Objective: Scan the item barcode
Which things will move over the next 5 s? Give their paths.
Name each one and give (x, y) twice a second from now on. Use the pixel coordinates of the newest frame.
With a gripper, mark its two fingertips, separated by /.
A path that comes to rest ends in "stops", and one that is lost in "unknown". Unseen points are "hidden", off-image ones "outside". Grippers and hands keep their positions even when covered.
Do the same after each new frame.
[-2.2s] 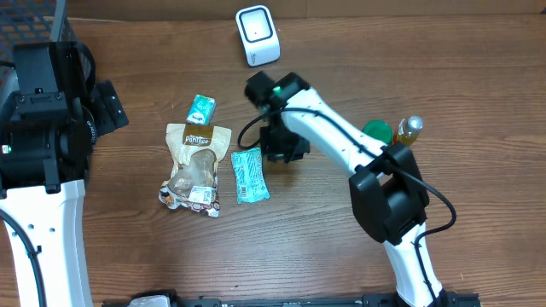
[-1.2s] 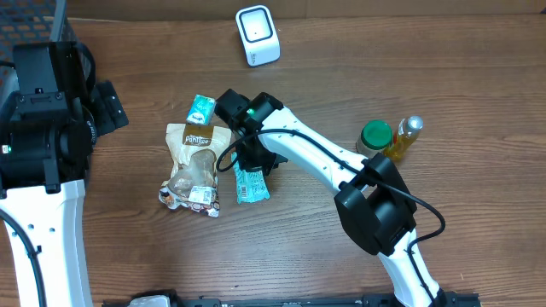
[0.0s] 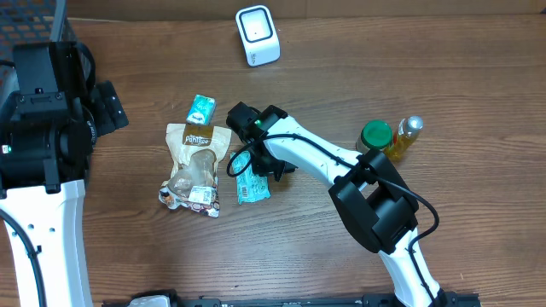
teal snack packet: (250, 176) (250, 176) (250, 176) (250, 176) (250, 176) (253, 174) (264, 165) (270, 167) (271, 170) stops
robot's left gripper: (42, 124)/(102, 104) (98, 116)/(150, 99) (151, 150)/(186, 137) (198, 171)/(199, 171) (226, 177)/(226, 177) (237, 180)/(237, 180) (247, 176)/(247, 176) (253, 166)/(258, 165) (253, 171)/(253, 171) (258, 165)/(258, 165) (260, 174)/(261, 174)
robot's right gripper: (273, 169)/(286, 167) (279, 167)/(298, 165) (282, 163)/(311, 160) (295, 164)/(298, 164) (292, 167)/(292, 167) (290, 168)/(290, 168) (297, 162)/(298, 162) (286, 186)/(286, 186) (292, 196)/(292, 196) (289, 155)/(293, 155) (289, 159)/(290, 159)

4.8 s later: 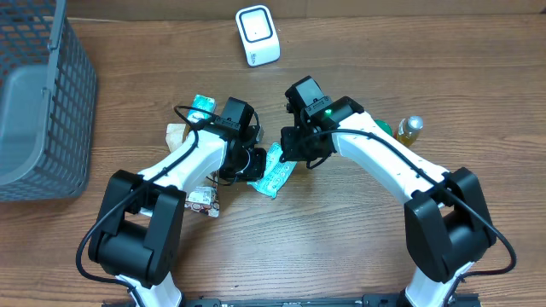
robot's left gripper: (259, 176)/(259, 176) (260, 174)/(260, 174) (249, 171)/(249, 171) (241, 177)/(241, 177) (254, 169)/(257, 169) (256, 178)/(257, 178) (234, 187)/(235, 187) (249, 170)/(250, 170) (253, 166)/(254, 166) (246, 168)/(246, 168) (251, 167)/(252, 167)
robot's right gripper: (290, 154)/(291, 154) (285, 167)/(287, 167) (282, 167)/(286, 167) stops

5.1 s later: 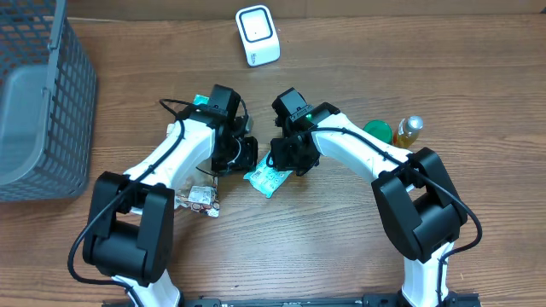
robot's left gripper: (254, 169)/(254, 169) (255, 175)/(255, 175) (230, 165)/(231, 165) (233, 162)/(234, 162) (247, 162)/(248, 162) (249, 164)/(250, 163) (247, 172)/(248, 172) (247, 173)/(248, 173) (255, 169)/(257, 168) (258, 183)/(261, 183) (258, 183)/(261, 182)
robot's right gripper: (278, 167)/(287, 167) (278, 167)/(287, 167) (277, 168)/(286, 167) (278, 171)/(289, 170) (299, 154)/(314, 155) (298, 156)/(315, 156) (294, 159)/(310, 159) (290, 158)/(306, 160) (286, 159)/(302, 161) (283, 155)/(299, 156) (277, 158)/(288, 159)

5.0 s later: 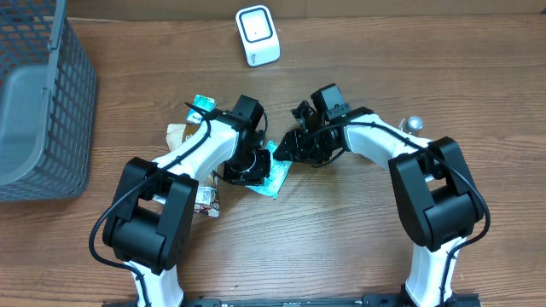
teal snack packet: (270, 170) (270, 170) (269, 170) (256, 174) stops
robot's left gripper: (258, 183)/(261, 182) (258, 183)/(260, 182) (258, 182)/(259, 182) (256, 169)/(259, 169) (254, 174)/(255, 174) (237, 175)/(238, 175) (239, 176)/(243, 176) stops
robot's right gripper: (277, 158)/(288, 159) (278, 163)/(285, 164) (278, 163)/(284, 164) (272, 159)/(280, 161) (272, 157)/(283, 159) (274, 154)/(287, 156) (270, 155)/(284, 157) (270, 155)/(284, 158) (265, 156)/(279, 159) (265, 154)/(276, 158) (261, 158)/(268, 160)

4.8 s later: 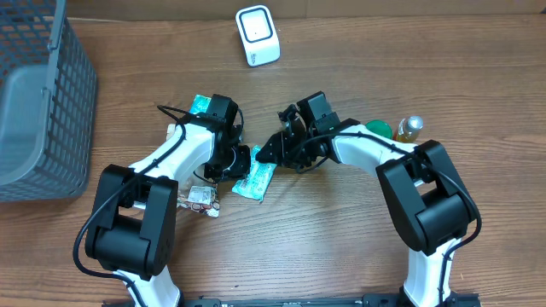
teal snack packet: (256, 173) (255, 171) (254, 173) (259, 183) (265, 193) (269, 201) (272, 202) (284, 208) (296, 188) (286, 92) hidden
robot's left gripper: (239, 177)/(245, 176) (241, 177)/(244, 176) (240, 174)/(241, 174) (172, 140)/(184, 137) (129, 154)/(170, 137) stops
robot's right gripper: (259, 158)/(270, 161) (263, 158)/(266, 159) (263, 159)/(264, 160) (264, 159)/(265, 159) (266, 183)/(266, 183) (271, 183)/(271, 183) (274, 185)/(274, 185) (284, 191)/(284, 191) (296, 171)/(297, 171) (289, 75)/(289, 74) (269, 29)/(269, 29)

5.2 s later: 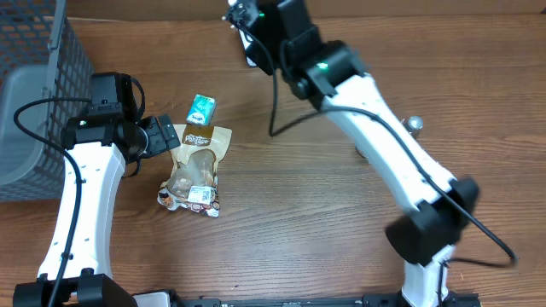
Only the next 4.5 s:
robot's right gripper: (259, 28)/(260, 27) (245, 23)/(246, 22) (250, 24)/(250, 24) (245, 26)/(246, 26) (243, 31)/(244, 30) (254, 7)/(255, 7) (248, 30)/(248, 30) (246, 34)/(246, 33) (252, 32)/(252, 31) (287, 62)/(288, 61)

